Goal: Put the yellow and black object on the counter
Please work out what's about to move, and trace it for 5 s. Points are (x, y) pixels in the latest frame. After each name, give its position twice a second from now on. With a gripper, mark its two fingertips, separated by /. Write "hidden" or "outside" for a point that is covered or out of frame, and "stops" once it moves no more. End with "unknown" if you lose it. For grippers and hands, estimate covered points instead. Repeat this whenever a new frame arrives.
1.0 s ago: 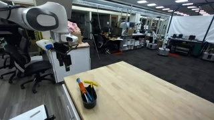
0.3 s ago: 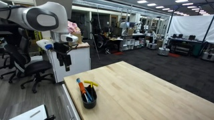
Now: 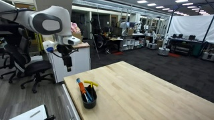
yellow and black T-handle hex key: (92, 88) (92, 88) (92, 88) (92, 88) (92, 88) (92, 88) (92, 87) (91, 82) (91, 78) (96, 74) (105, 74)
black robot gripper: (69, 71)/(66, 66) (77, 77)/(74, 71) (83, 80)/(80, 74) (87, 82)/(84, 76) (88, 84)/(86, 77) (87, 85)/(87, 80) (86, 82)/(86, 80) (85, 77)/(86, 75) (85, 73)/(86, 71) (89, 69)/(90, 67) (97, 70)/(98, 68)

